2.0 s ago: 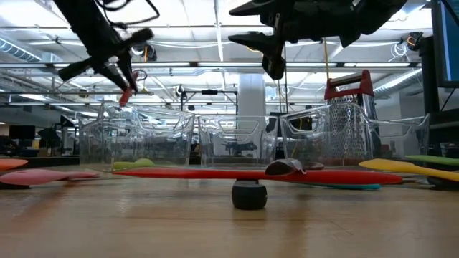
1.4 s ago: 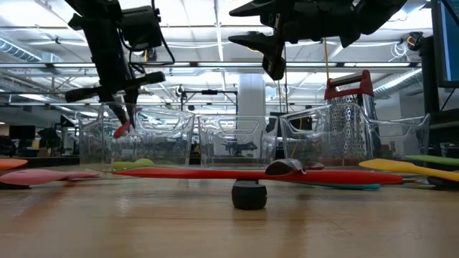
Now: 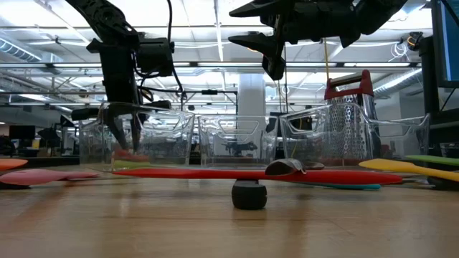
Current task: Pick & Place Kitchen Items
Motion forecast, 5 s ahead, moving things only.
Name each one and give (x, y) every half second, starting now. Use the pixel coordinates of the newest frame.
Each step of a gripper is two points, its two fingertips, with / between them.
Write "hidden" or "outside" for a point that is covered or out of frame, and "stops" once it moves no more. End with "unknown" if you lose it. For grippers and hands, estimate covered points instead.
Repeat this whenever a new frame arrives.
small red utensil: (131, 156) (137, 162) stops
robot's left gripper: (126, 154)/(134, 153) (124, 146)/(145, 142) (171, 74)/(183, 60) (162, 22)/outside outside outside outside (131, 5)/outside (94, 13)/outside (71, 15)/outside (68, 20)/outside
robot's right gripper: (231, 16)/(231, 38) (232, 17)/(231, 39) (233, 18)/(231, 39) (243, 12)/(238, 35) (275, 27)/(272, 57) (302, 18)/(317, 53) (328, 33)/(340, 70) (298, 8)/(304, 47) (295, 39)/(314, 69) (316, 40)/(342, 63) (307, 77)/(337, 94)

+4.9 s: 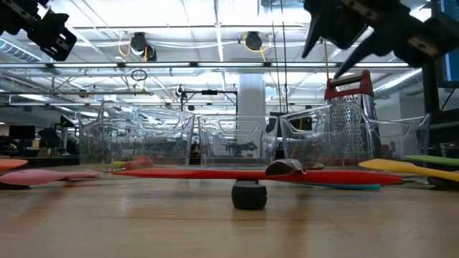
brown wooden utensil with white label: (293, 167) (293, 167) (293, 167) (293, 167) (293, 167) (290, 168) (278, 170) stops
robot's right gripper: (308, 60)/(337, 78) (290, 117)/(323, 135) (294, 126)/(328, 144) (290, 130)/(323, 146) (292, 134)/(325, 149) (280, 146)/(313, 163) (286, 150)/(319, 166) (271, 138)/(304, 156) (278, 144)/(312, 161) (281, 146)/(314, 163) (275, 141)/(300, 154)

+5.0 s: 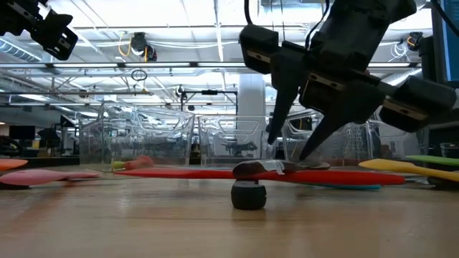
brown wooden utensil with white label: (280, 168) (280, 168) (280, 168) (270, 168) (245, 170) (247, 172) (266, 147) (256, 113) (223, 84) (190, 55) (184, 44)
long red spatula: (260, 175) (260, 175) (260, 175) (258, 180) (253, 192) (273, 201) (289, 201) (293, 199) stops
black-handled utensil: (249, 193) (249, 193) (249, 193) (231, 193) (188, 192) (195, 195) (230, 193) (247, 191) stops
teal spatula: (290, 179) (290, 179) (290, 179) (288, 179) (282, 179) (267, 178) (267, 178) (272, 178) stops
robot's left gripper: (73, 20)/outside (73, 20)/outside (73, 20)/outside (73, 20)/outside (72, 22)/outside (72, 21)/outside (73, 16)/outside (73, 17)/outside outside (139, 30)/outside (168, 45)/(168, 12)
robot's right gripper: (275, 141)/(300, 154) (285, 148)/(307, 158) (287, 153)/(309, 162) (290, 175)/(313, 183) (256, 198)/(279, 211) (263, 201)/(270, 205) (271, 151)/(277, 154) (249, 121)/(254, 125) (200, 82)/(203, 86) (178, 52)/(179, 56) (173, 21)/(174, 26)

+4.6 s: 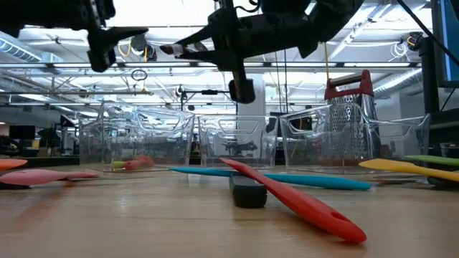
brown wooden utensil with white label: (183, 49) (184, 43) (185, 37) (186, 32) (188, 44) (190, 56) (181, 61) (172, 67) (157, 77) (141, 88) (125, 99)
clear plastic bin: (146, 138) (146, 138) (146, 138) (146, 138) (146, 138) (146, 138) (146, 138) (146, 138) (142, 139) (139, 139) (135, 139)
robot's left gripper: (150, 30)/outside (175, 50)/(176, 17) (196, 44)/(199, 11) (200, 62)/(208, 30) (199, 74)/(207, 53) (205, 59)/(206, 57) (204, 63)/(204, 61) (194, 70)/(195, 68) (150, 87)/(151, 86) (146, 106)/(147, 105) (133, 102)/(134, 101)
robot's right gripper: (177, 47)/(178, 51) (174, 20)/(174, 24) (175, 11)/(175, 17) (178, 32)/(178, 37) (180, 40)/(181, 45) (181, 39)/(182, 46) (185, 25)/(188, 51) (205, 28)/(208, 64) (198, 42)/(201, 72) (194, 47)/(196, 72) (193, 47)/(196, 72)

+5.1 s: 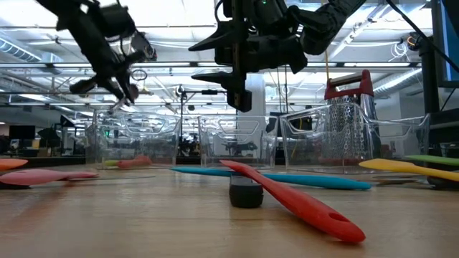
brown wooden utensil with white label: (123, 100) (121, 111) (118, 122) (116, 132) (118, 143) (120, 153) (120, 159) stops
robot's left gripper: (132, 107)/(133, 107) (135, 136)/(136, 135) (122, 140)/(125, 140) (123, 140)/(126, 139) (118, 141)/(132, 138) (141, 103)/(153, 92) (137, 41)/(143, 23) (132, 23)/(135, 2) (125, 13)/outside outside outside
robot's right gripper: (193, 48)/(195, 73) (192, 49)/(195, 73) (192, 49)/(195, 73) (193, 48)/(195, 73) (193, 48)/(195, 73) (193, 48)/(195, 73) (194, 52)/(197, 77) (196, 44)/(196, 69) (250, 35)/(250, 60) (389, 69)/(390, 84) outside

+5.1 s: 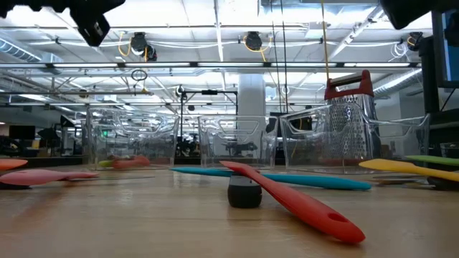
green spatula: (445, 161) (445, 161) (445, 161) (447, 161) (449, 161) (450, 159) (445, 119) (387, 60) (321, 27) (320, 57) (315, 55)
robot's left gripper: outside (99, 7)/outside (91, 6)/outside (90, 5)/outside (90, 7)/outside (93, 27)/(75, 3) (93, 27)/(75, 3) (93, 27)/(75, 4) (93, 27)/(75, 3) (93, 28)/(75, 2) (101, 33)/(87, 10)
robot's right gripper: outside outside outside outside outside outside outside (425, 3)/(429, 9) (311, 21)/(311, 25) (311, 60)/(312, 63) (312, 56)/(313, 59)

